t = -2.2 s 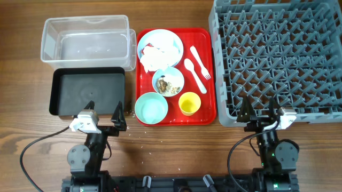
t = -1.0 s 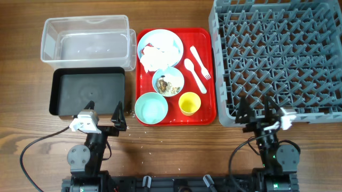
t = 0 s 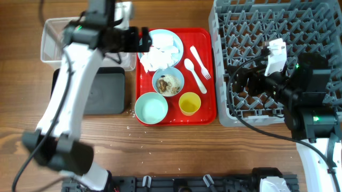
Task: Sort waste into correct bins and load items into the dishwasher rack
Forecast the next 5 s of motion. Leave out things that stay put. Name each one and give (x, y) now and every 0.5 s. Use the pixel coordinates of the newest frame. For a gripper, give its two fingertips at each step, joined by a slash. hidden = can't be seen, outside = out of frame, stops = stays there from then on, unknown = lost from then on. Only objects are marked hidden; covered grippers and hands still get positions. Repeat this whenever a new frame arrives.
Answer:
crumpled white napkin: (159, 57) (159, 57) (149, 46) (120, 38) (99, 50) stops
light blue bowl: (168, 82) (168, 82) (168, 82) (168, 82) (168, 82) (168, 82) (169, 80) (147, 80) (118, 85) (103, 80) (96, 71)
rice and food scraps: (168, 85) (168, 85) (168, 85) (168, 85) (168, 85) (169, 85) (169, 84) (147, 83) (113, 91) (97, 96) (93, 95)
robot's left gripper: (124, 42)/(151, 43) (151, 57)/(173, 50) (161, 54)/(161, 54) (101, 32)/(101, 32) (92, 41)/(117, 31) (176, 76)/(193, 76) (185, 79)/(185, 79) (185, 74)/(185, 74) (120, 79)/(120, 79) (92, 65)/(92, 65) (85, 61)/(85, 61)
robot's right gripper: (228, 67)/(254, 59) (226, 74)/(250, 69) (224, 75)/(248, 71) (224, 75)/(248, 71) (224, 75)/(248, 71) (224, 77)/(247, 74) stops

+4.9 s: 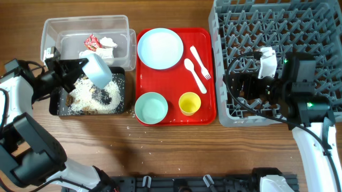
light blue bowl: (97, 70) (97, 69) (135, 75) hidden hidden hidden hidden (170, 83) stops
yellow cup: (190, 103) (190, 103) (190, 103) (190, 103) (190, 103) (187, 87) (184, 70) (183, 59) (209, 72) (242, 87) (250, 94)
robot's left gripper: (87, 61)/(87, 61) (85, 59)/(85, 59) (141, 47)/(141, 47) (170, 80)/(184, 80) (174, 97)/(185, 100) (173, 70)/(174, 70) (178, 64)/(178, 64) (180, 66)/(180, 66) (179, 68)/(181, 63) (158, 65)/(168, 63) (146, 66)/(159, 64)
robot's right gripper: (224, 78)/(247, 75) (224, 78)/(247, 75) (224, 77)/(248, 74) (224, 77)/(247, 74) (224, 77)/(247, 74) (214, 71)/(231, 66) (186, 71)/(188, 62) (186, 70)/(187, 60) (208, 56)/(210, 49) (250, 83)/(264, 86) (246, 99)/(261, 104)

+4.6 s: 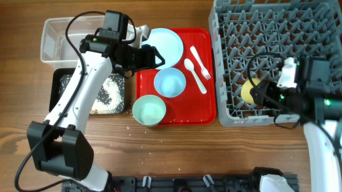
light blue bowl: (170, 83) (170, 83) (170, 83) (171, 83) (177, 79) (223, 31) (250, 5) (248, 6) (246, 6) (243, 7) (247, 7)
yellow cup: (251, 91) (250, 95) (249, 100) (248, 102) stops
robot's left gripper: (153, 64)/(164, 62) (146, 66)/(158, 64) (145, 66)/(158, 64) (110, 49)/(124, 44) (87, 55)/(113, 43) stops
robot's right gripper: (253, 91)/(268, 96) (246, 99)/(261, 104) (241, 82)/(263, 89) (185, 77)/(198, 78) (187, 87)/(187, 87) (258, 13)/(258, 13) (255, 13)/(258, 13) (224, 20)/(241, 18) outside/(264, 4) (255, 13)/(257, 15) (269, 4)/(270, 5)

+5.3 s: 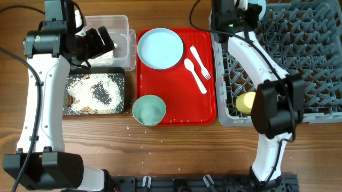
light blue bowl: (253, 7) (247, 11) (243, 16) (233, 26) (230, 26) stops
mint green bowl: (149, 110) (149, 110) (149, 110) (149, 110) (164, 101) (239, 51) (255, 44) (247, 48) (239, 52) (231, 55) (231, 55)
light blue plate: (160, 49) (160, 49) (160, 49) (160, 49) (160, 49) (160, 49) (160, 49) (160, 49) (159, 48) (158, 50) (186, 47)
robot's right gripper: (261, 6)/(261, 6) (254, 11)/(255, 11) (250, 10)/(251, 9) (218, 20)/(230, 11) (156, 114)/(164, 113) (261, 58)/(261, 58) (263, 44)/(264, 43) (247, 48)/(248, 47) (187, 35)/(204, 33) (169, 63)/(175, 66) (199, 44)/(200, 45)

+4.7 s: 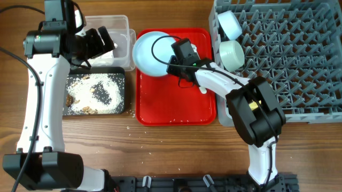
light blue plate: (157, 54) (200, 43) (244, 32) (264, 28) stops
white plastic spoon: (195, 76) (195, 76) (195, 76) (195, 76) (195, 76) (191, 80) (195, 77) (229, 77) (253, 81) stops
robot's right gripper: (172, 68)/(174, 69) (258, 15)/(258, 15) (287, 18)/(288, 18) (179, 45)/(207, 39) (181, 84)/(202, 80) (181, 76)/(191, 74) (184, 85)/(184, 84) (266, 51)/(266, 52) (199, 46)/(215, 43) (198, 62)/(208, 59) (203, 60)/(203, 60)

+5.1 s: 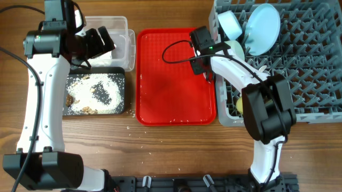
white plastic fork: (201, 66) (196, 82) (196, 82) (196, 82) (197, 80) (190, 81) (182, 83) (182, 83) (185, 92) (241, 68) (254, 68)
robot's right gripper: (203, 66)/(203, 65) (194, 70)/(202, 66) (197, 93)/(207, 89) (196, 88)/(203, 85) (200, 91)/(201, 90) (210, 63)/(211, 62) (195, 56)/(206, 51) (167, 91)/(177, 79) (173, 87)/(173, 86) (249, 44)/(249, 44) (243, 35)/(274, 41)

